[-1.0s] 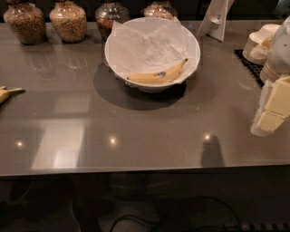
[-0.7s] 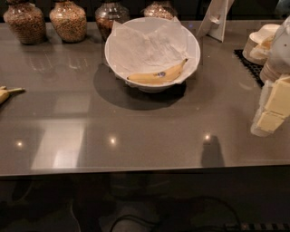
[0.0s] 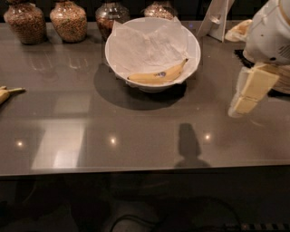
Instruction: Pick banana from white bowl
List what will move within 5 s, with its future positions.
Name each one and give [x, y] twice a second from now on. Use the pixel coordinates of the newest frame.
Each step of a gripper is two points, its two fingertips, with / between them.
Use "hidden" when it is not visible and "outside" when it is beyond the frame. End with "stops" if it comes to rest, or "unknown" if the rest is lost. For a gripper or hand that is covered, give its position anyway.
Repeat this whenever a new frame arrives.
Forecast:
robot gripper: [235, 114]/[227, 37] [202, 89]/[196, 16] [174, 67]/[171, 0] [172, 66]/[168, 0] [168, 63]/[163, 10] [165, 63]/[159, 25] [162, 70]/[158, 42] [160, 76]/[156, 55] [158, 82]/[154, 62] [157, 84]/[153, 65] [157, 84]/[153, 69]

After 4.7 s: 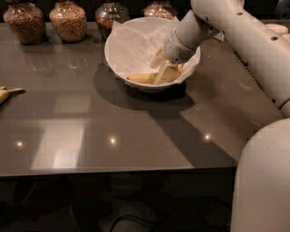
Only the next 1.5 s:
yellow banana with sticker: [159, 76] [159, 76] [159, 77] [156, 70]
robot gripper: [157, 84]/[152, 66] [157, 84]/[153, 71] [158, 84]/[154, 75] [158, 79]/[153, 68]

